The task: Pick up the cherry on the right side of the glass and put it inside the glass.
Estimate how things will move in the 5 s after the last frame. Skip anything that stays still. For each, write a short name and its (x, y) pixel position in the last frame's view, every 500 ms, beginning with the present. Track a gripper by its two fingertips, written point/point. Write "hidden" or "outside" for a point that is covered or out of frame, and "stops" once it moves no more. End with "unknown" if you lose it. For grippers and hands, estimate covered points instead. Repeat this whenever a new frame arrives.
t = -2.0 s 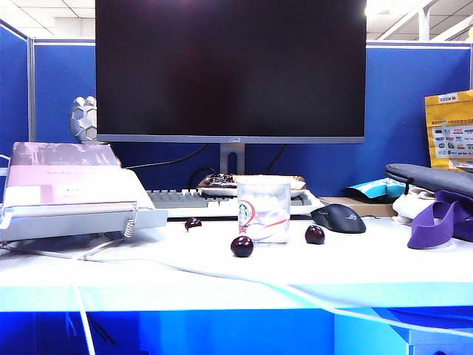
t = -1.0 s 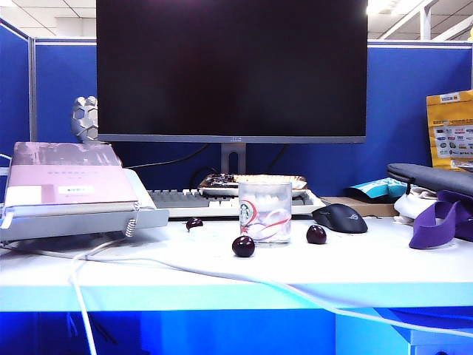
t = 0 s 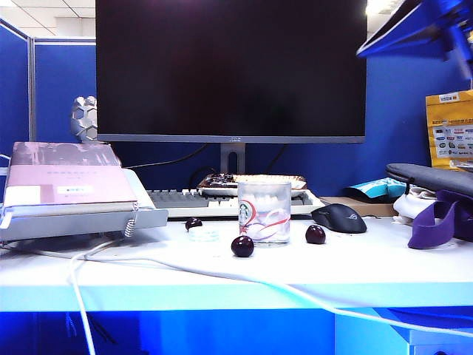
robot's right gripper: (365, 52)/(366, 54) (347, 104)/(349, 105) (342, 181)/(344, 181) (316, 188)/(346, 195) (309, 202)/(344, 211) (311, 231)/(348, 239) (308, 230)/(343, 238) (306, 234)/(341, 242) (309, 237)/(346, 245) (317, 241)/(338, 246) (314, 212)/(334, 217)

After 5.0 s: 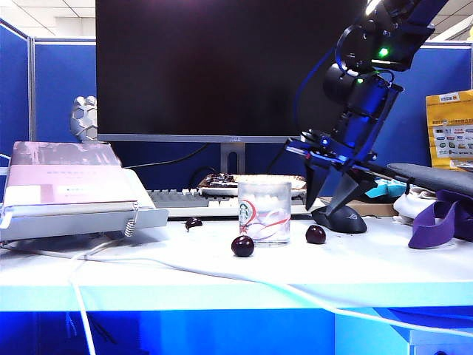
dark red cherry: (316, 234) (316, 234) (316, 234) (316, 234) (316, 234) (318, 229) (315, 179) (286, 155) (258, 174) (271, 224) (271, 224)
robot's right gripper: (314, 214)/(335, 218) (307, 217)/(337, 224) (309, 230)/(339, 237) (309, 234)/(339, 242) (313, 238)/(334, 244) (314, 234)/(334, 239) (312, 182)/(331, 187) (279, 143)/(295, 153) (255, 167)/(272, 177) (270, 166)/(277, 170) outside

